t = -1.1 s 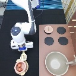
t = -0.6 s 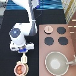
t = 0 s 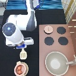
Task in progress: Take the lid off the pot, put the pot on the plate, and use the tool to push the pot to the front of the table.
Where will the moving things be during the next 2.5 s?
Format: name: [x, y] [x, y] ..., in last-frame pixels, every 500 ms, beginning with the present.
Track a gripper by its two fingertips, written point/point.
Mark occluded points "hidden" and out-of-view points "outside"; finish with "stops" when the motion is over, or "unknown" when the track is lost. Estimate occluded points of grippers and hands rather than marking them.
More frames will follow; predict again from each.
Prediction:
cream slotted spatula: [23, 51] [23, 47] [24, 44] [25, 42] [25, 41] [26, 41]
gripper: [22, 46]/[24, 46] [22, 41]/[24, 41] [23, 39]/[24, 39] [24, 38]/[26, 38] [25, 37]/[27, 37] [21, 35]/[28, 35]

